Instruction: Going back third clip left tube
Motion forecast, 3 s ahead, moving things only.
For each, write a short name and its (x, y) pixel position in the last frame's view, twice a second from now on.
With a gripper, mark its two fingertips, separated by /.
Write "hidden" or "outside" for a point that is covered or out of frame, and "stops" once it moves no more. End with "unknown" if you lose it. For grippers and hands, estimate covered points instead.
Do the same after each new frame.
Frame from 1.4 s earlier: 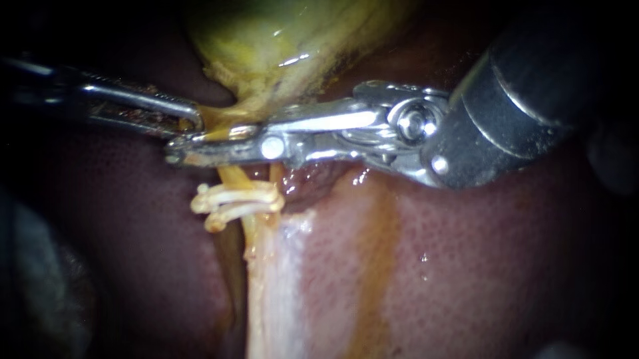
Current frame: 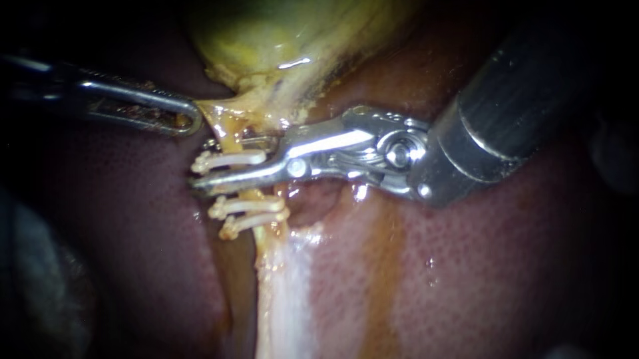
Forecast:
white surgical clip: (229, 162) (229, 162) (229, 162) (229, 162) (229, 162) (241, 171) (255, 183)
white surgical clip: (246, 207) (246, 207) (246, 207) (246, 207) (246, 207) (254, 216) (264, 228)
white surgical clip: (254, 223) (254, 223) (254, 223) (254, 223) (254, 223) (261, 232) (270, 245)
yellowish duct tube: (244, 183) (244, 183) (244, 183) (244, 183) (244, 183) (254, 191) (266, 202)
left gripper: (201, 117)/(197, 126) (200, 117)/(196, 126) (199, 117)/(196, 126) (199, 117)/(196, 126) (199, 117)/(196, 126) (215, 126)/(212, 135) (236, 139)/(231, 148)
right gripper: (202, 143)/(192, 185) (239, 145)/(234, 200) (283, 150)/(281, 216) (350, 162)/(351, 231) (386, 168)/(389, 239) (393, 170)/(395, 240) (394, 170)/(397, 239)

